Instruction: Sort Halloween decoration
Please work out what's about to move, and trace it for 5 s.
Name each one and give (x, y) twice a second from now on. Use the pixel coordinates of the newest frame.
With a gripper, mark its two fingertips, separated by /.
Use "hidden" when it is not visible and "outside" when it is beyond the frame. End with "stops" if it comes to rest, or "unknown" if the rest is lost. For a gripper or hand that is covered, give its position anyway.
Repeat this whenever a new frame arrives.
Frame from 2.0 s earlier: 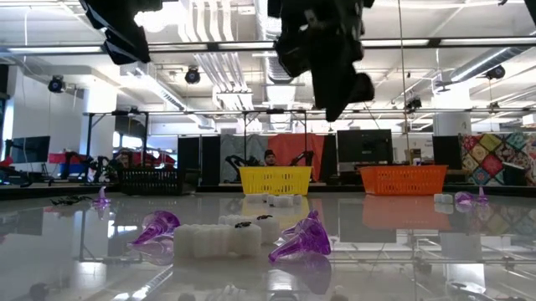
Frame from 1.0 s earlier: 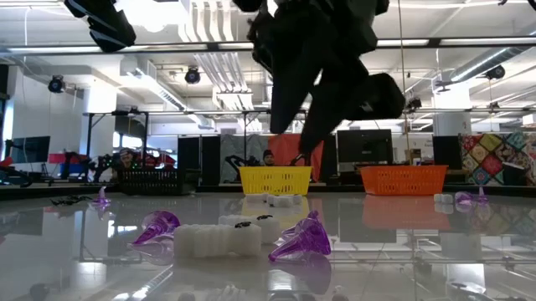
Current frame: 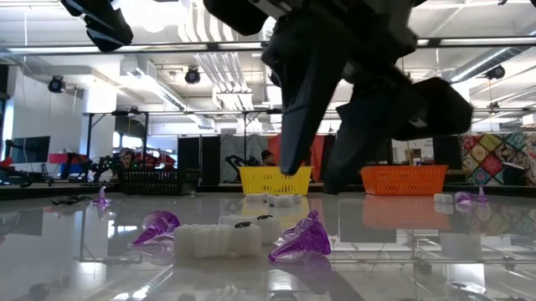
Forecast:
purple translucent witch hat toy: (303, 226) (303, 226) (298, 228) (291, 232) (306, 197) (324, 167) (342, 146) (359, 126) (372, 138) (385, 157) (385, 163)
white plastic vampire teeth: (249, 229) (249, 229) (242, 229) (232, 228) stops
small black plastic spider: (264, 217) (264, 217) (251, 217) (229, 217) stops
robot's left gripper: (127, 43)/(121, 32) (127, 43)/(121, 32) (127, 43)/(120, 32) (125, 44)/(119, 33) (121, 43)/(114, 32) (117, 38)/(110, 26) (121, 41)/(114, 31) (126, 46)/(122, 38) (130, 52)/(130, 47) (129, 56)/(131, 52) (128, 59)/(130, 55)
robot's right gripper: (290, 165)/(323, 183) (295, 178)/(332, 195) (282, 226)/(318, 240) (305, 241)/(315, 244) (309, 209)/(309, 209) (357, 134)/(357, 134) (385, 116)/(385, 116) (370, 121)/(370, 121) (376, 133)/(376, 133) (390, 157)/(390, 157) (388, 162)/(388, 162)

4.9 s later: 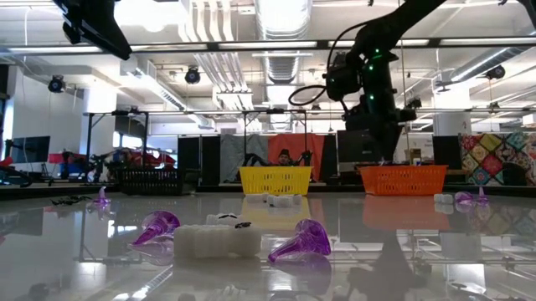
robot's left gripper: (128, 59)/(130, 54) (126, 61)/(129, 57) (110, 70)/(113, 65) (101, 104)/(105, 99) (97, 116)/(101, 111) (20, 115)/(14, 105) outside outside outside outside outside
robot's right gripper: (390, 161)/(390, 161) (383, 163)/(384, 163) (382, 163)/(385, 162) (382, 163)/(385, 162) (384, 163)/(387, 162) (396, 152)/(399, 151) (388, 117)/(393, 117) (386, 101)/(391, 102) stops

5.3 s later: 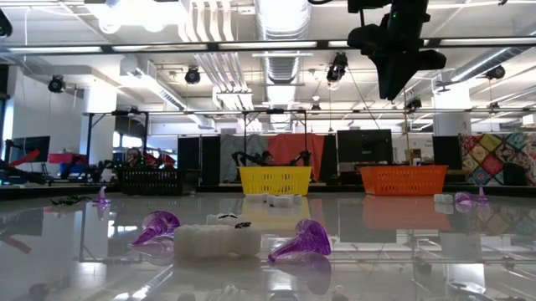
robot's left gripper: outside outside outside outside outside outside outside outside outside outside (8, 70)/(8, 70)
robot's right gripper: (384, 99)/(389, 100) (384, 99)/(389, 100) (384, 99)/(389, 100) (384, 99)/(389, 100) (384, 99)/(389, 100) (384, 99)/(389, 100) (384, 99)/(389, 100) (384, 99)/(389, 100) (384, 99)/(389, 100) (384, 94)/(389, 96) (332, 89)/(337, 94)

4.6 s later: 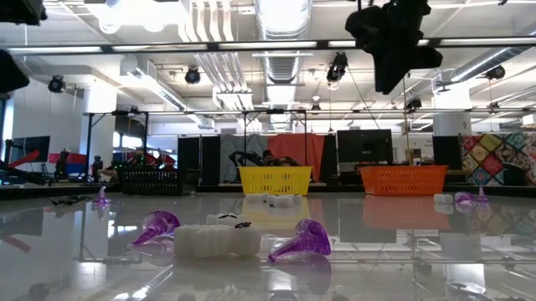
purple translucent witch hat toy: hidden (35, 64) (42, 59) (56, 37) (66, 15) (68, 5) hidden hidden hidden hidden hidden
robot's left gripper: outside (21, 62)/(21, 62) (44, 50)/(44, 50) (59, 27)/(59, 27) (66, 2)/(66, 2) outside outside outside outside outside outside
robot's right gripper: (379, 92)/(384, 94) (323, 94)/(329, 100) (270, 102)/(278, 111) (173, 16)/(184, 45) outside/(123, 19) outside outside outside outside outside outside

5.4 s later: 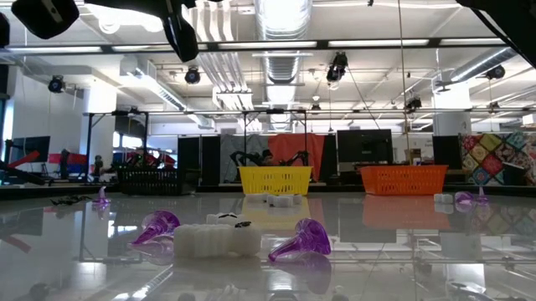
purple translucent witch hat toy: hidden hidden hidden hidden (306, 129) (348, 143) (381, 154) (391, 162) (390, 166) hidden hidden
robot's left gripper: outside outside outside (115, 4)/outside (119, 16)/(119, 7) (119, 23)/(120, 14) (119, 24)/(121, 15) (120, 24)/(121, 15) (122, 26)/(124, 17) (132, 22)/(133, 12) (137, 38)/(137, 28)
robot's right gripper: outside (115, 22)/(115, 22) (222, 81)/(222, 81) (271, 113)/(271, 113) (307, 132)/(307, 132) (354, 147)/(354, 147) (393, 151)/(393, 151) (395, 167)/(395, 167) (395, 169)/(397, 168) (386, 156)/(390, 157) (361, 113)/(366, 116)

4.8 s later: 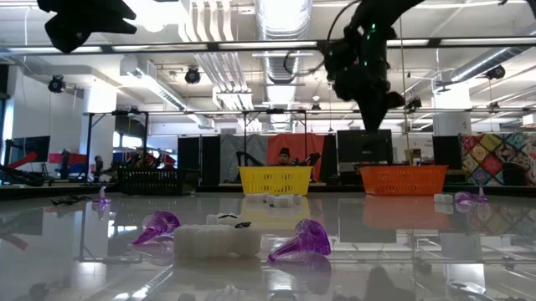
robot's left gripper: (137, 31)/(138, 21) (133, 31)/(129, 20) (149, 42)/(143, 32) (178, 87)/(175, 82) (214, 102)/(212, 97) (244, 113)/(241, 111) (254, 140)/(250, 139) (262, 162)/(257, 161) (265, 188)/(260, 187) (277, 194)/(271, 194) (277, 205)/(274, 206)
robot's right gripper: (370, 130)/(374, 132) (360, 93)/(365, 97) (360, 69)/(366, 74) (361, 66)/(366, 71) (360, 69)/(364, 73) (370, 77)/(374, 80) (374, 76)/(379, 78) stops

